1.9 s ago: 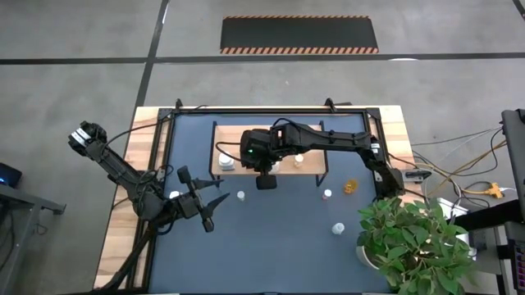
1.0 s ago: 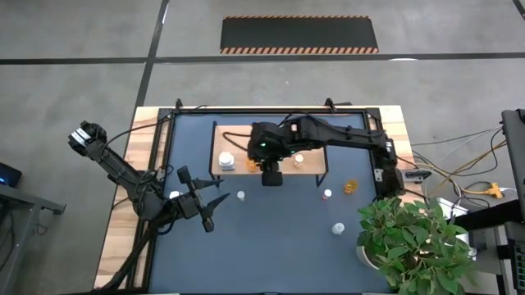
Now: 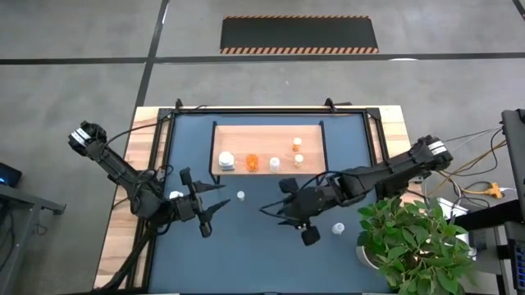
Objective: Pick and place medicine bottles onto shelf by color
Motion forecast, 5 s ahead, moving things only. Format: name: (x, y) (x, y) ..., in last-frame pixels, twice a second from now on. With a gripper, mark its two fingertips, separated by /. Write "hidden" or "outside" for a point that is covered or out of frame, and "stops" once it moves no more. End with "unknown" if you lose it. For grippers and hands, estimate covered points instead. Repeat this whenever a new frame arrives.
robot's left gripper: (226, 186)/(230, 198) (232, 194)/(235, 206) (245, 212)/(248, 224) (243, 217)/(246, 228) (241, 225)/(244, 235) (242, 226)/(245, 235) (236, 214)/(240, 223) (235, 204)/(243, 219) (235, 189)/(245, 201) (236, 188)/(245, 198) (240, 192)/(246, 199)
robot's right gripper: (278, 222)/(275, 216) (284, 168)/(284, 165) (297, 167)/(296, 164) (296, 191)/(295, 188) (293, 198)/(292, 195) (294, 200)/(293, 197) stops

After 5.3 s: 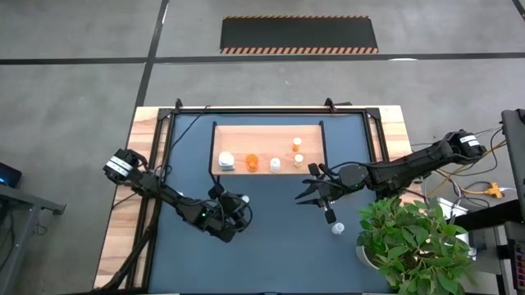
small white-capped yellowish vial: (245, 200) (245, 199) (248, 202) (254, 207) (265, 205) (277, 202) (281, 199) (285, 195) stops
robot's left gripper: (243, 195)/(248, 202) (244, 197)/(247, 201) (246, 200)/(249, 204) (253, 204)/(255, 209) (262, 207)/(264, 212) (276, 203)/(278, 209) (282, 188)/(284, 193) (286, 187)/(288, 193) stops
robot's right gripper: (296, 203)/(295, 200) (296, 203)/(295, 200) (296, 204)/(296, 201) (298, 207)/(297, 204) (298, 207)/(297, 201) (298, 208)/(296, 197) (296, 202)/(295, 190) (291, 203)/(290, 191) (285, 201)/(284, 189) stops

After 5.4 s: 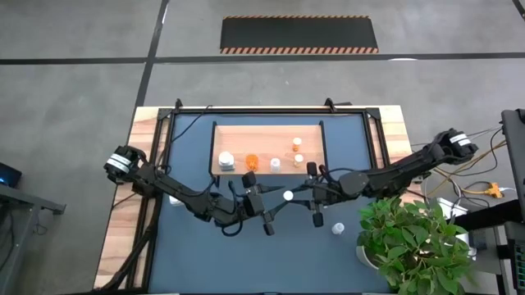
small white-capped yellowish vial: (288, 197) (291, 197) (286, 203) (284, 207) (284, 208) (284, 209) (282, 209) (280, 209) (280, 205) stops
robot's left gripper: (284, 186)/(289, 198) (281, 192)/(285, 205) (286, 198)/(289, 211) (282, 204)/(284, 217) (283, 204)/(285, 212) (284, 205)/(285, 210) (284, 205)/(285, 210) (279, 206)/(280, 211) (279, 202)/(280, 206) stops
robot's right gripper: (286, 200)/(285, 194) (291, 200)/(291, 194) (285, 209)/(284, 203) (283, 212)/(283, 207) (282, 212)/(282, 207) (281, 213)/(281, 207) (281, 214)/(280, 206) (284, 212)/(283, 203) (282, 209)/(281, 200) stops

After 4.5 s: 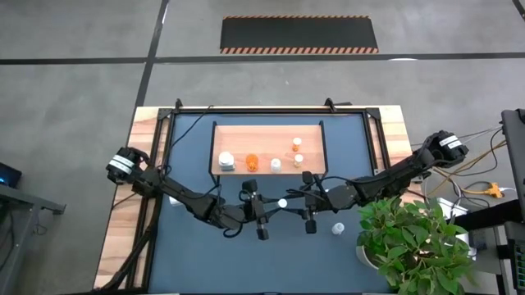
small white-capped yellowish vial: (282, 204) (282, 204) (282, 204) (283, 202) (284, 198) (278, 174) (279, 129) (291, 121) (296, 124) (299, 126) (298, 128)
robot's left gripper: (281, 200)/(282, 205) (281, 201)/(282, 206) (282, 201)/(283, 206) (281, 198)/(283, 209) (270, 194)/(272, 205) (260, 186)/(262, 199) (255, 188)/(256, 201) (250, 187)/(251, 200) stops
robot's right gripper: (281, 208)/(281, 199) (281, 207)/(280, 198) (281, 205)/(280, 200) (281, 205)/(280, 199) (285, 202)/(285, 196) (275, 176)/(276, 170) (277, 123)/(280, 120) (289, 116)/(293, 113) (292, 123)/(294, 119) (297, 123)/(300, 120) (295, 125)/(298, 122)

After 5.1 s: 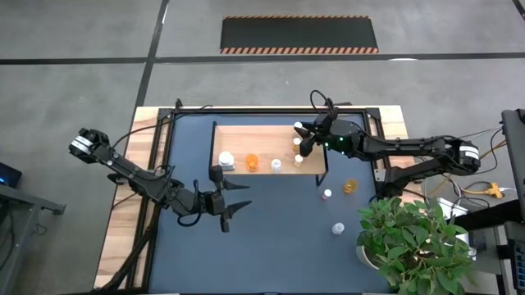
robot's right gripper: (295, 126)/(298, 122) (294, 127)/(298, 122) (294, 127)/(299, 121) (300, 122)/(305, 118) (304, 122)/(304, 121) (303, 121)/(303, 121) (301, 124)/(301, 124) (301, 124)/(301, 124) (300, 126)/(300, 126) (302, 125)/(302, 125) (299, 157)/(299, 157)

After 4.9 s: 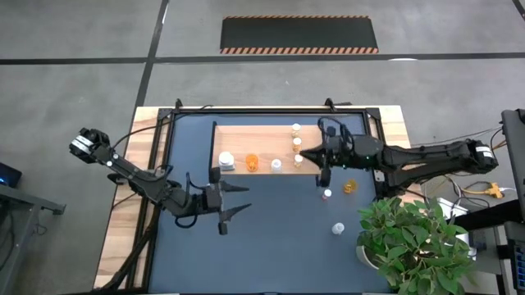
large white medicine bottle: hidden (176, 198) (176, 198) (176, 198) hidden hidden hidden (215, 238) (235, 219) (240, 140) (234, 129)
robot's left gripper: (249, 189)/(252, 202) (231, 210)/(233, 223) (172, 198)/(177, 207) (170, 194)/(177, 209) (169, 187)/(177, 200) (175, 193)/(181, 204) (180, 199)/(184, 207) (206, 227)/(210, 235) (231, 209)/(232, 220) (233, 134)/(235, 144) (225, 124)/(227, 133)
robot's right gripper: (299, 151)/(299, 151) (299, 165)/(299, 165) (297, 168)/(297, 168) stops

